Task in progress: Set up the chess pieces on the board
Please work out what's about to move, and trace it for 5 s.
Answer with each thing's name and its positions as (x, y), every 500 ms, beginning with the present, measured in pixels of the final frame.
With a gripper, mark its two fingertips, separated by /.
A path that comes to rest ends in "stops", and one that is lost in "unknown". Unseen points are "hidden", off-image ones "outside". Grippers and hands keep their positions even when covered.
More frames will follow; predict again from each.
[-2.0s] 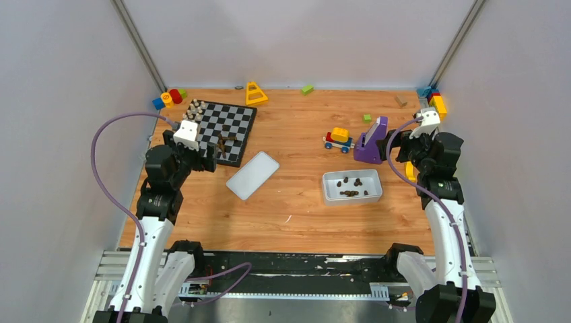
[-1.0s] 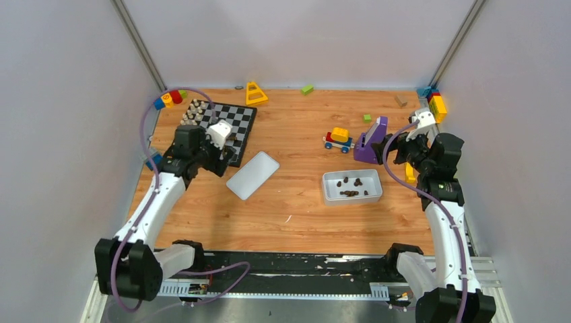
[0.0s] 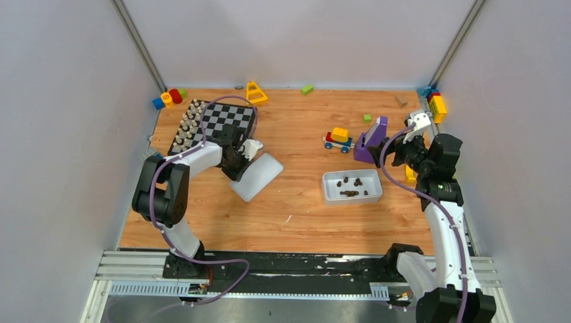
white box lid: (257, 177) (288, 175) (319, 172) (346, 182) stops
white tray with dark chess pieces: (352, 186) (354, 190) (356, 193) (363, 206) stops
robot's left gripper: (238, 178)/(240, 180) (274, 172)/(274, 172) (308, 167)/(308, 167) (327, 180)/(328, 180) (307, 168)/(317, 182) (251, 137)/(268, 151) (173, 107)/(196, 105) (167, 118)/(184, 109) (173, 131)/(187, 119) (174, 130)/(186, 117) (178, 128)/(190, 115)
robot's right gripper: (368, 146)/(392, 136) (367, 149)/(390, 138) (367, 150)/(390, 138) (366, 150)/(389, 138) (365, 150)/(388, 138) (359, 153)/(380, 141) (324, 153)/(341, 138) (272, 145)/(286, 131) (253, 156)/(265, 144) (248, 161)/(258, 148) (247, 161)/(258, 147)

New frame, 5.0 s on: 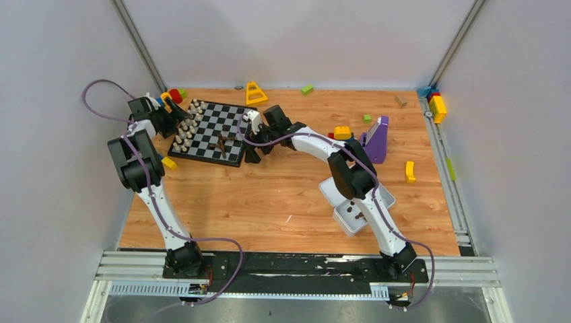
chessboard: (214, 133) (216, 133) (218, 134) (222, 140) (231, 147) (242, 154) (244, 155) (244, 155) (244, 155) (246, 157) (257, 167)
dark chess piece: (229, 137) (232, 138) (235, 139) (242, 144) (252, 150) (263, 158) (265, 159) (265, 159) (265, 159) (267, 161) (279, 171)
dark chess piece: (221, 138) (223, 139) (226, 140) (233, 145) (243, 153) (254, 160) (256, 161) (256, 161) (256, 161) (258, 163) (270, 173)
robot's left gripper: (178, 128)/(190, 115) (179, 127)/(191, 115) (185, 131)/(196, 120) (189, 138)/(200, 129) (204, 150)/(217, 144) (207, 159)/(221, 155) (194, 136)/(211, 134) (195, 122)/(210, 116) (206, 121)/(216, 109) (218, 122)/(225, 110) (231, 130)/(237, 118)
robot's right gripper: (247, 161)/(258, 147) (244, 161)/(255, 150) (239, 160)/(252, 153) (244, 161)/(257, 158) (260, 180)/(274, 178) (273, 183)/(288, 178) (277, 176)/(292, 170) (275, 156)/(289, 150) (276, 158)/(290, 154) (280, 155)/(295, 150) (293, 154)/(308, 150)

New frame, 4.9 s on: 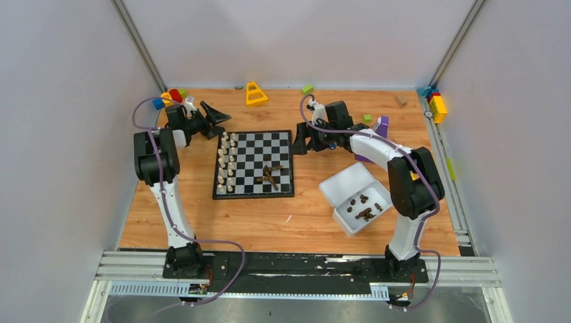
chessboard: (254, 164) (270, 178) (274, 182) stops
dark chess piece: (276, 168) (292, 182) (297, 186) (297, 186) (297, 186) (295, 185) (290, 182) (288, 177) (289, 173) hidden (304, 158)
dark chess piece: (267, 170) (283, 185) (287, 189) (287, 189) (287, 189) (283, 185) stops
robot's left gripper: (226, 128)/(232, 117) (249, 138)/(256, 127) (243, 136)/(254, 127) (204, 105)/(226, 109) (198, 123)/(221, 128) stops
robot's right gripper: (290, 152)/(305, 148) (304, 163)/(319, 155) (305, 175)/(316, 162) (287, 190)/(294, 179) (284, 191)/(288, 183) (279, 181)/(281, 178) (275, 183)/(277, 180) (277, 178)/(278, 176) (287, 167)/(289, 165) (305, 157)/(308, 154) (305, 154)/(308, 152)

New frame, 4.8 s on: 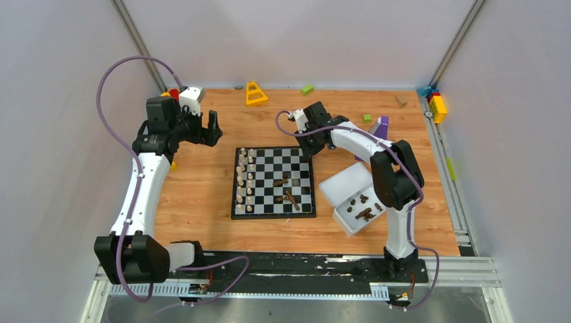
robot's right gripper: (306, 155)/(308, 153) (304, 155)/(307, 153) (301, 157)/(304, 154) (296, 158)/(306, 149) (278, 168)/(284, 159) (283, 176)/(286, 171) (286, 168)/(287, 167) (295, 152)/(296, 150) (294, 150)/(295, 148) (294, 150)/(295, 149) (289, 153)/(298, 144)

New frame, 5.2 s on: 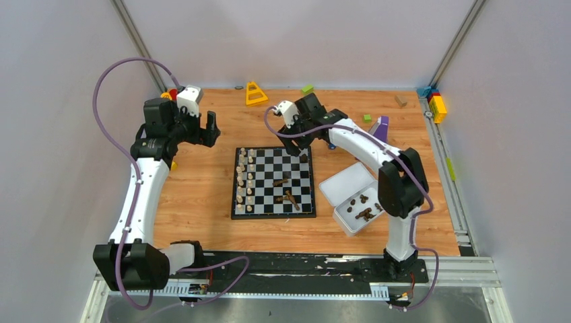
dark chess piece: (281, 183) (281, 183) (281, 183) (281, 183) (281, 182) (282, 179) (286, 168) (289, 163) (289, 162) stops
robot's left gripper: (195, 124)/(219, 132) (192, 124)/(217, 133) (191, 126)/(215, 135) (191, 127)/(215, 137) (190, 127)/(215, 138) (211, 144)/(230, 160) (264, 151)/(272, 166) (285, 153)/(290, 163) (288, 155)/(292, 164) (289, 157)/(290, 161) (288, 153)/(288, 153)
robot's right gripper: (288, 153)/(298, 141) (293, 195)/(299, 183) (286, 188)/(290, 176) (283, 185)/(287, 175) (284, 183)/(285, 179) (287, 176)/(288, 173) (289, 167)/(290, 165) (291, 166)/(292, 164) (292, 166)/(293, 163) (292, 166)/(293, 164) (298, 162)/(304, 154)

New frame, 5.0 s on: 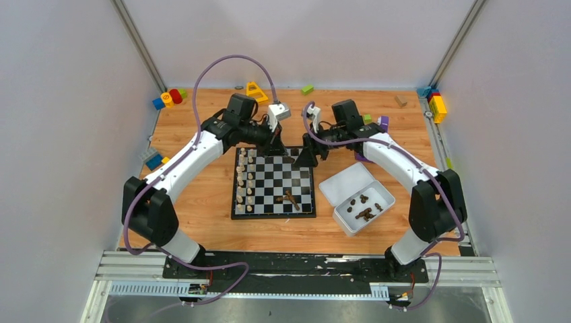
dark chess piece: (289, 157) (298, 169) (300, 173) (303, 177) (305, 175) (305, 174) (305, 174) (305, 174) (305, 174) hidden hidden
robot's left gripper: (288, 154)/(288, 154) (301, 165)/(301, 165) (309, 176)/(309, 176) (309, 177)/(309, 177) (310, 171)/(310, 171) (309, 170)/(309, 171) (309, 169)/(310, 171) (306, 164)/(310, 174) (291, 153)/(299, 172) (243, 131)/(260, 152) (231, 128)/(251, 146)
robot's right gripper: (295, 164)/(301, 156) (334, 149)/(346, 141) (364, 143)/(378, 139) (363, 144)/(377, 140) (362, 145)/(376, 141) (362, 146)/(376, 142) (362, 146)/(375, 142) (361, 146)/(375, 143) (355, 150)/(367, 145) (308, 205)/(314, 192) (297, 210)/(302, 201)

